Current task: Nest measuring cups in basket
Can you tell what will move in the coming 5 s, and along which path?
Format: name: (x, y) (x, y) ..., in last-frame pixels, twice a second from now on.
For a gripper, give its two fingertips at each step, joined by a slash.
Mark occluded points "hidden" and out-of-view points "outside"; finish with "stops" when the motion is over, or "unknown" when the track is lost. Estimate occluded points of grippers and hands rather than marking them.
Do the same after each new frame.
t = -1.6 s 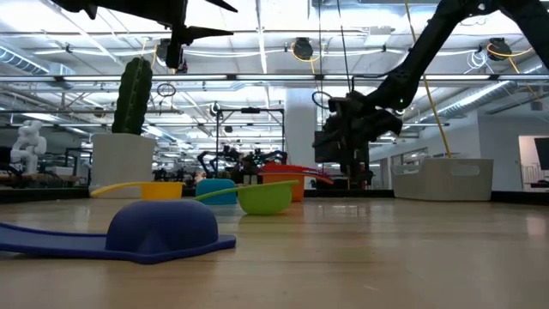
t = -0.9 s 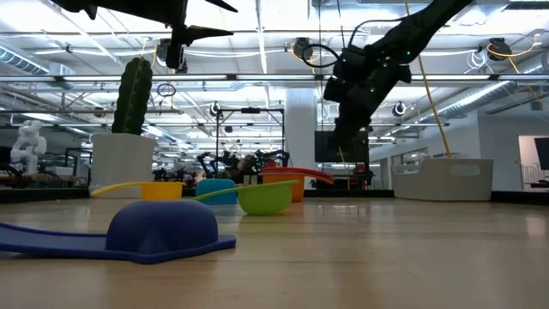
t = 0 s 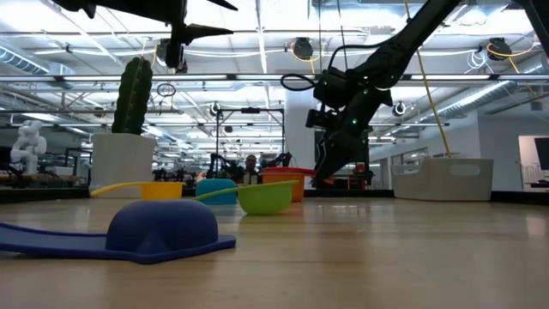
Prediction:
robot's left gripper: (234, 31)/(238, 10) (234, 37)/(238, 16) (234, 36)/(238, 16) (232, 41)/(237, 21) (218, 68)/(224, 48) (168, 123)/(180, 109) (162, 132)/(180, 116) (192, 142)/(211, 132) (204, 159)/(232, 151) (203, 185)/(233, 179) (210, 188)/(240, 179)
robot's right gripper: (317, 182)/(314, 179) (319, 183)/(318, 182) (319, 184)/(320, 184) (326, 152)/(331, 158) (318, 115)/(330, 128) (317, 108)/(328, 124) (339, 124)/(347, 136) (346, 120)/(353, 130) (358, 110)/(364, 121) (363, 105)/(370, 119) (366, 104)/(372, 118)

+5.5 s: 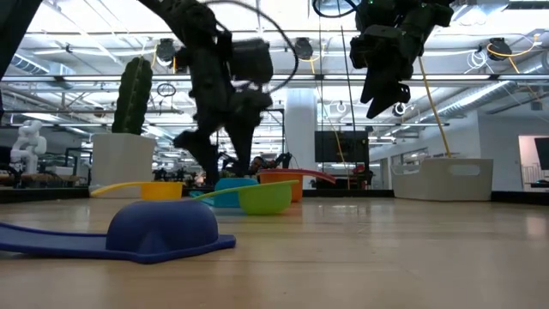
teal measuring cup: (232, 194) (232, 194) (232, 194) (232, 194) (232, 194) (232, 194) (240, 194) (251, 194) (261, 188) (271, 182) (284, 165)
yellow measuring cup: (153, 191) (153, 191) (153, 191) (152, 191) (140, 191) stops
robot's left gripper: (216, 180)/(245, 166) (201, 170)/(220, 164) (195, 175)/(209, 171) (189, 194)/(203, 189) (186, 203)/(201, 196) (190, 203)/(205, 195) (206, 201)/(220, 191) (222, 195)/(225, 193) (231, 179)/(231, 179) (240, 158)/(240, 158) (245, 140)/(245, 140)
robot's right gripper: (363, 103)/(369, 117) (363, 103)/(369, 117) (362, 103)/(371, 117) (363, 96)/(371, 113) (358, 92)/(366, 110) (359, 93)/(366, 110) (358, 93)/(366, 110) (358, 94)/(366, 111) (354, 92)/(363, 109) (290, 78)/(296, 101) (270, 118)/(273, 137)

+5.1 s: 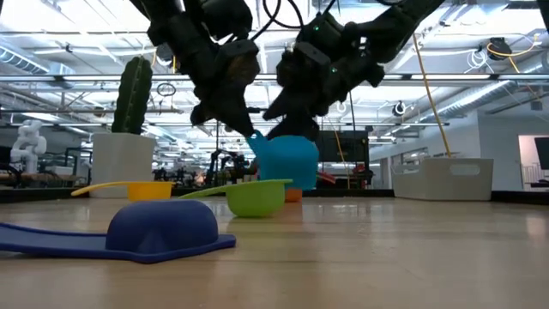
teal measuring cup: (287, 160) (305, 147) (301, 150) (302, 71) (298, 14) (292, 0) (293, 0) (294, 0) (292, 0) (279, 9) (269, 22)
robot's left gripper: (249, 134)/(249, 134) (262, 124)/(262, 124) (248, 114)/(255, 105) (233, 85)/(240, 72) (268, 32)/(272, 14) (275, 23)/outside (288, 22)/outside (295, 19)/(297, 11) (293, 18)/(293, 17) (273, 28)/(273, 28) (260, 47)/(260, 46)
robot's right gripper: (265, 120)/(268, 139) (258, 129)/(260, 140) (264, 127)/(264, 127) (278, 48)/(278, 48) outside outside outside outside outside outside/(325, 4) outside

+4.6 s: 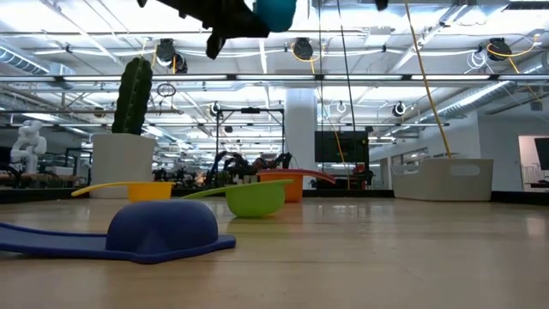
teal measuring cup: (276, 10) (268, 25) (262, 29) (258, 30) (254, 31) (255, 34) (269, 58) (295, 90) (293, 107) (280, 131) (282, 143)
robot's left gripper: (268, 33)/(268, 32) (255, 48)/(255, 47) (239, 52)/(239, 52) (237, 54)/(237, 54) (232, 59)/(233, 59) (232, 61)/(233, 59) (215, 82)/(220, 75) (211, 81)/(219, 71) (221, 68)/(230, 56) stops
robot's right gripper: outside outside outside (285, 5)/(286, 10) (280, 14)/(281, 16) (281, 18)/(281, 19) (294, 37)/(294, 37) (313, 69)/(313, 69) (316, 92)/(316, 92) (305, 115)/(305, 115) (301, 127)/(301, 127)

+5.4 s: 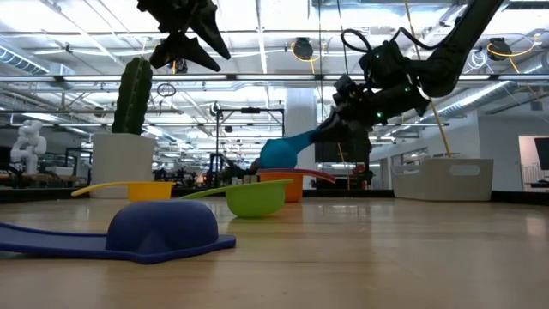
teal measuring cup: (283, 153) (285, 159) (285, 178) stops
yellow measuring cup: (140, 191) (140, 191) (140, 191) (140, 191) (140, 191) (140, 191) (140, 191) (141, 191) (142, 191) (143, 191) (163, 156)
robot's left gripper: (220, 70)/(229, 59) (220, 71)/(229, 60) (220, 71)/(229, 59) (218, 71)/(227, 59) (122, 116)/(135, 111) (68, 146)/(83, 139) (101, 166)/(114, 155) (101, 189)/(114, 180) (98, 206)/(110, 196) (106, 205)/(115, 195) (112, 201)/(116, 196)
robot's right gripper: (310, 139)/(309, 138) (311, 144)/(310, 139) (315, 150)/(315, 150) (324, 94)/(326, 101) (349, 57)/(352, 73) (348, 48)/(351, 67) (347, 28)/(349, 52) (346, 17)/(349, 42) stops

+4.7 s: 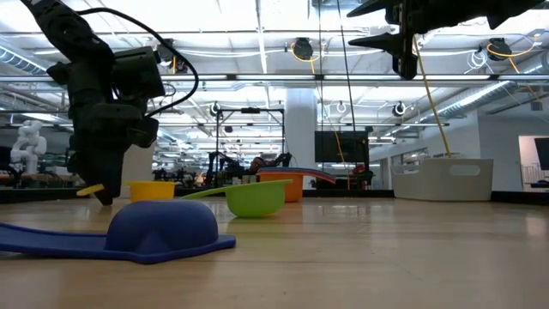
yellow measuring cup: (143, 191) (177, 133) (211, 75) (236, 25) (228, 7) (230, 0) (239, 1) (243, 5) (248, 9) (253, 16) (266, 31)
robot's left gripper: (108, 204)/(115, 196) (127, 193)/(128, 192) (236, 96)/(236, 96) (258, 15)/(258, 13) outside outside outside outside outside (275, 6)/outside (286, 24)/(287, 1)
robot's right gripper: (346, 18)/(349, 42) (347, 16)/(349, 41) (343, 7)/(344, 31) outside/(315, 4) outside/(286, 1) outside/(266, 6) outside/(262, 12) outside/(260, 12) outside/(261, 7) (265, 8)/(265, 9) (284, 16)/(284, 16)

